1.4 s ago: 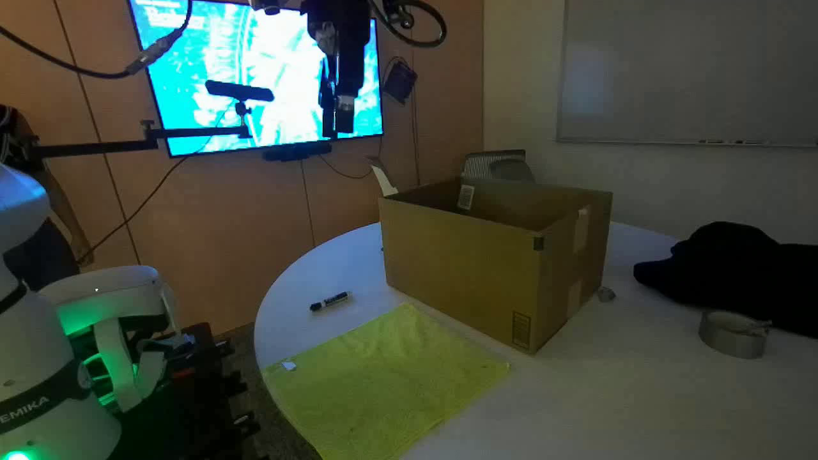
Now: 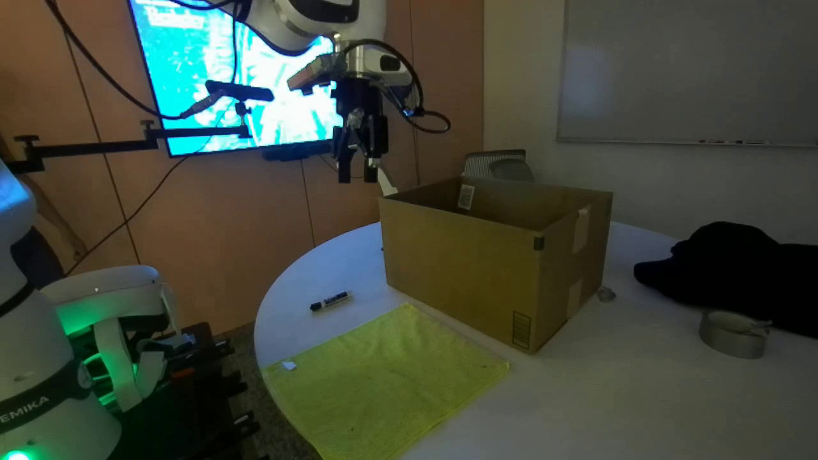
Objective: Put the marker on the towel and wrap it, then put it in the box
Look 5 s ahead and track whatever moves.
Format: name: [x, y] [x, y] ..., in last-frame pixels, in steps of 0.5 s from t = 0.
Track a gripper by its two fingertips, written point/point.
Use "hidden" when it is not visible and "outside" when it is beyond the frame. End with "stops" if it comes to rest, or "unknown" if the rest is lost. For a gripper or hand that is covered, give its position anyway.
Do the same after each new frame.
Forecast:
gripper: [372, 183]/[347, 184] [360, 215]/[334, 213] [329, 240]/[305, 234] [317, 252]/[296, 244] [319, 269]/[299, 259] [313, 287]/[294, 275] [311, 292]/[293, 280] [321, 294]/[303, 283] [329, 299]/[311, 289] [329, 310]/[311, 300] [326, 305]/[319, 301]

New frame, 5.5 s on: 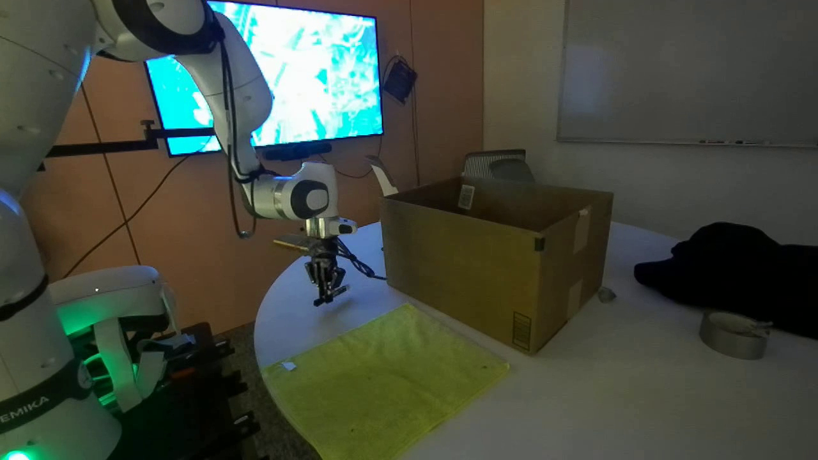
black and white marker: [332, 295] [348, 295] [364, 323] [369, 347] [370, 354] [370, 361] [371, 363] [371, 363] [371, 363] [367, 359] [361, 356]
gripper: [329, 302]/[324, 300] [345, 301]/[340, 300] [361, 331]/[356, 329] [365, 354]/[361, 352] [365, 363]/[353, 358] [371, 346]/[351, 338] [358, 329]/[336, 320] [347, 339]/[322, 327] [345, 348]/[320, 334] [342, 349]/[325, 340] [337, 346]/[333, 344]

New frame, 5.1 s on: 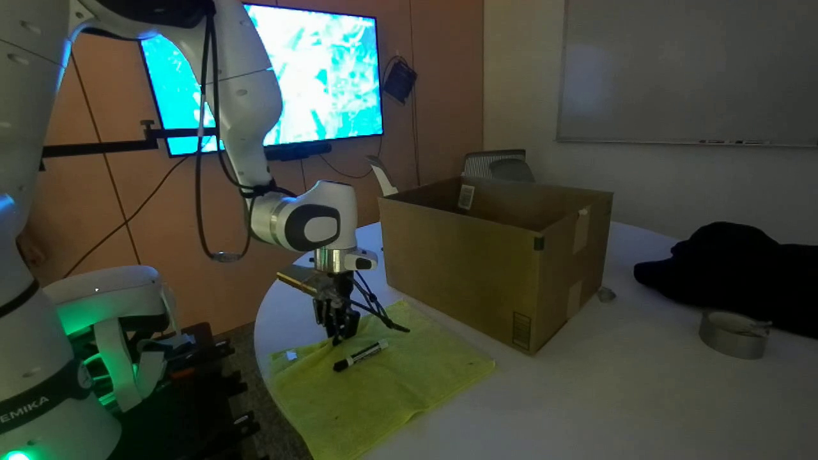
yellow towel: [373, 378] [378, 376] [383, 381] [385, 384] stops
gripper: [338, 346]/[334, 344] [351, 326]/[348, 325] [377, 331]/[374, 329] [384, 366]/[384, 363] [376, 382]/[378, 365] [359, 385]/[357, 357] [330, 399]/[317, 370] [327, 400]/[308, 376] [328, 408]/[312, 386] [333, 419]/[318, 394] [333, 428]/[321, 407]

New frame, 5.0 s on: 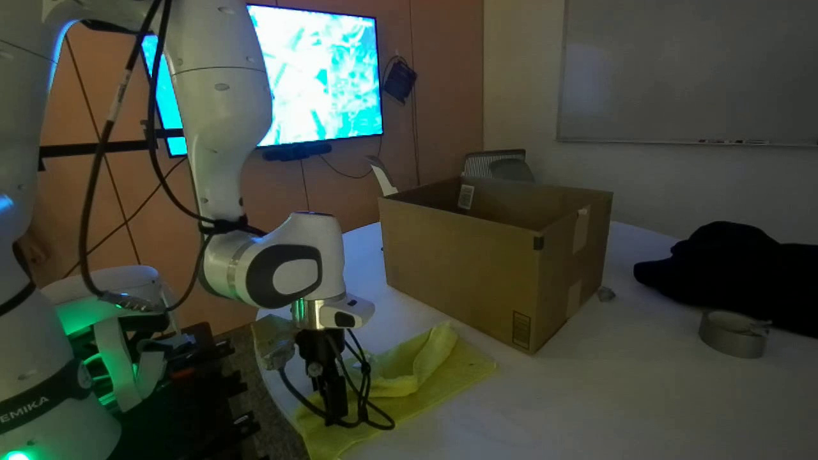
yellow towel: [387, 388] [388, 387] [392, 387] [407, 373] [421, 344] [431, 341] [435, 345] stops
gripper: [333, 428]/[321, 407] [327, 427]/[323, 422] [329, 419]/[327, 417] [363, 380]/[361, 379] [395, 322]/[394, 322] [409, 300]/[409, 299] [419, 328]/[417, 325] [426, 332]/[417, 320] [420, 316]/[397, 308] [416, 305]/[385, 302] [440, 300]/[407, 300]

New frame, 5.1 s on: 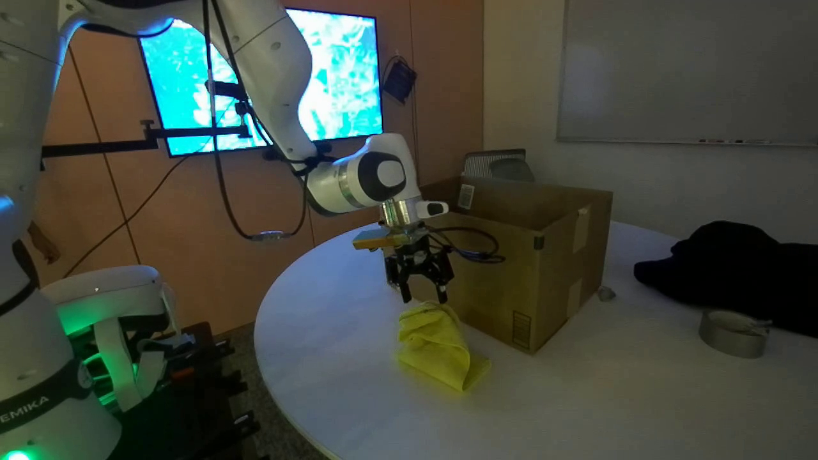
yellow towel: [438, 350] [439, 351] [440, 354] [440, 358] [440, 359] [439, 359] [435, 340] [427, 305] [437, 265] [447, 224] [458, 184]
gripper: [443, 302]/[409, 302] [456, 323]/[421, 320] [462, 339]/[426, 332] [453, 357]/[417, 343] [452, 361]/[417, 347] [444, 365]/[425, 357] [436, 367]/[431, 365] [435, 319]/[429, 318] [448, 222]/[443, 222] [458, 178]/[454, 179] [468, 189]/[465, 190]

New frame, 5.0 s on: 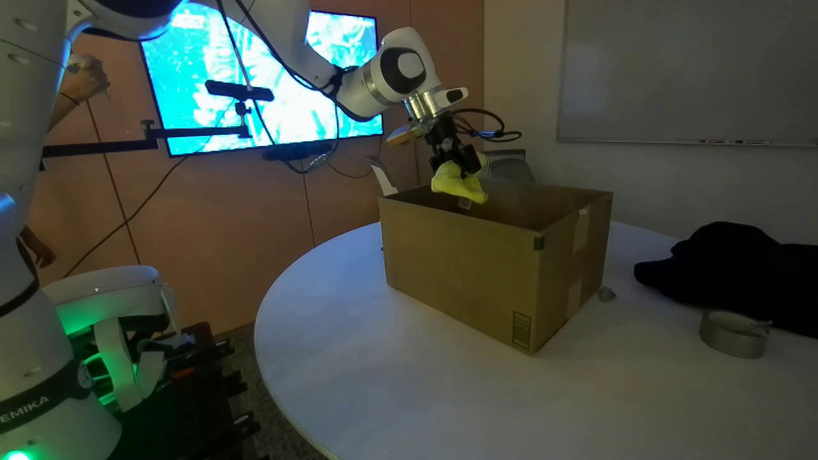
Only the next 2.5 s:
yellow towel: [458, 184] [482, 206] hidden hidden hidden hidden
gripper: [468, 189]/[465, 190] [487, 201]/[473, 203] [498, 195]/[473, 200] [498, 157]/[472, 166] [453, 147]/[425, 159] [351, 171]/[329, 177]

